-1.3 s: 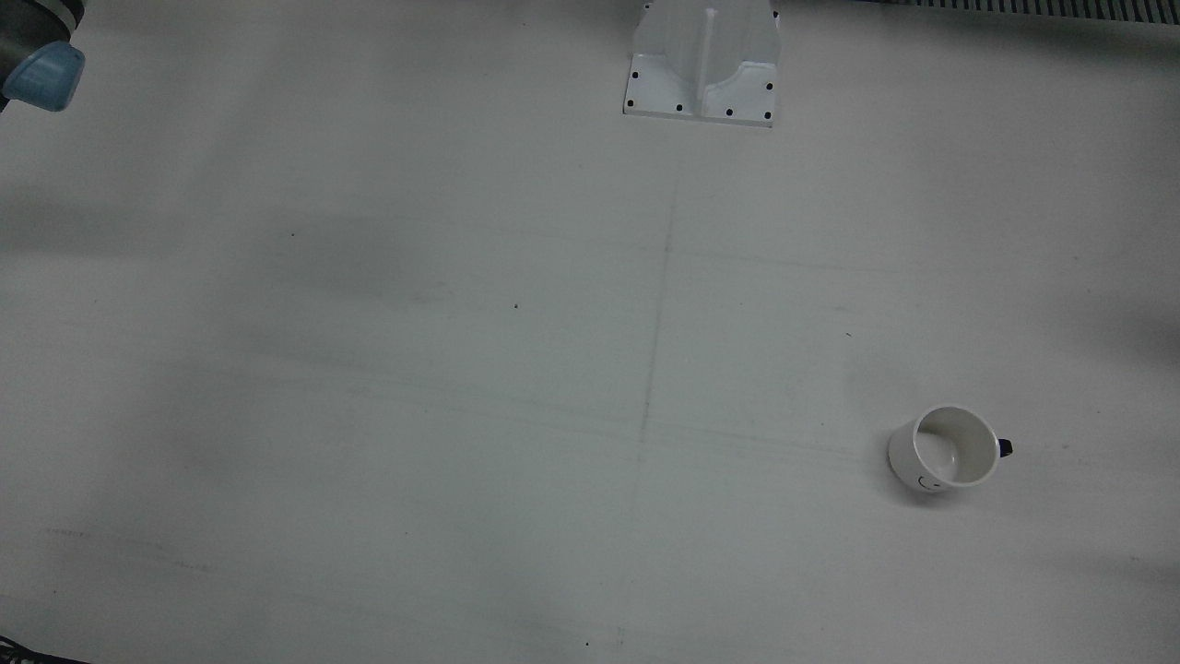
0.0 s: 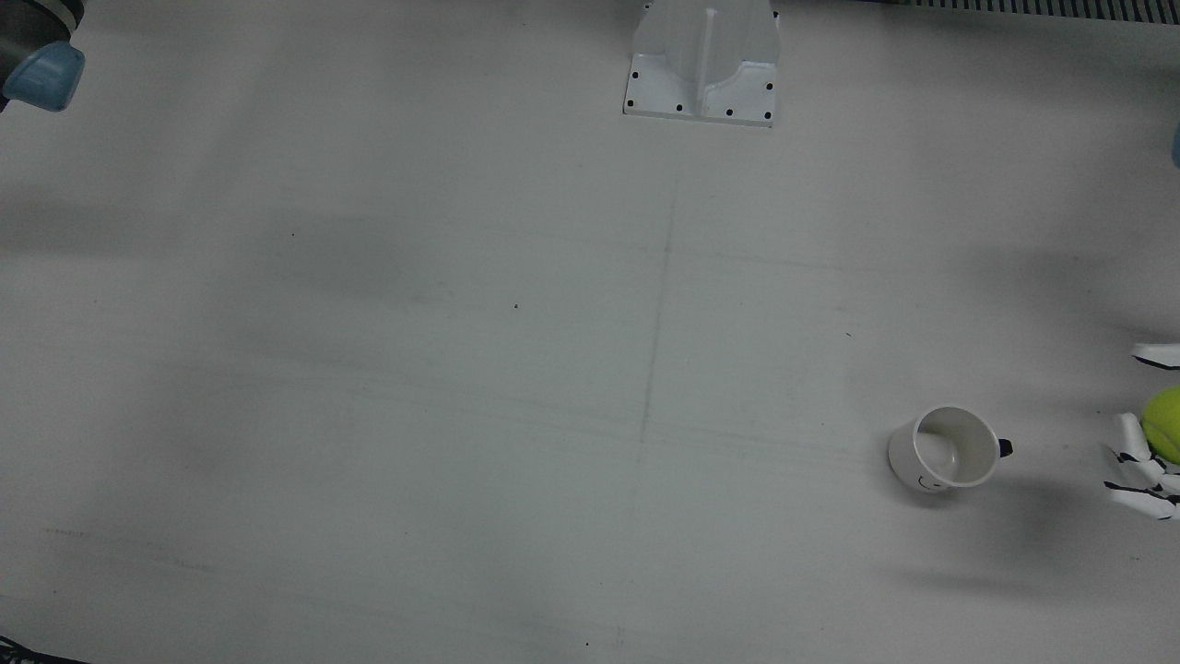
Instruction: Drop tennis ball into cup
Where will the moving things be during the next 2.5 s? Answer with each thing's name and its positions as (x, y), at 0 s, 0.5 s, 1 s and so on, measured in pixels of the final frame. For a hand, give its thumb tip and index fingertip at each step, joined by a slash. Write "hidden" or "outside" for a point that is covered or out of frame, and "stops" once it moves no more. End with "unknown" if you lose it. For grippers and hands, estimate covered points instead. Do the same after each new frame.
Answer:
yellow tennis ball: (1178, 426) (1099, 423) (1023, 421) (993, 434) (964, 446) (940, 456)
robot hand: (1134, 350)/(1125, 417) (1068, 344)/(1044, 413) (1007, 338)/(970, 409) outside outside outside

